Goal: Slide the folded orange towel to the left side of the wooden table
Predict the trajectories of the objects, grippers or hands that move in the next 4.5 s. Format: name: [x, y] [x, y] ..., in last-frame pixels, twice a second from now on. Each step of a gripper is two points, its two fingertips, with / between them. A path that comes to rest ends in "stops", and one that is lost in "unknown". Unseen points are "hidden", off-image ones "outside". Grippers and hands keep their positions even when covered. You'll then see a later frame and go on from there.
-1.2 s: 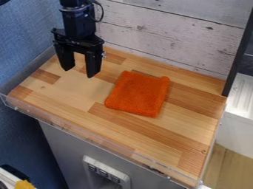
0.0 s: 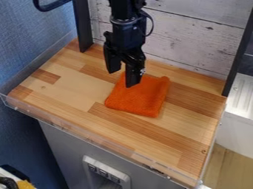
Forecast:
folded orange towel: [138, 94] [138, 94] [138, 94] [134, 94] [128, 94] [105, 96] [72, 99] [64, 95] [59, 91] [59, 90]
black robot gripper: [113, 72]/[132, 86] [126, 82]/[137, 91] [139, 91]/[142, 95] [139, 94]/[142, 97] [135, 97]/[137, 100] [110, 100]/[113, 102] [73, 102]/[76, 103] [67, 98]/[70, 99] [60, 92]/[67, 93] [68, 78]/[87, 84]

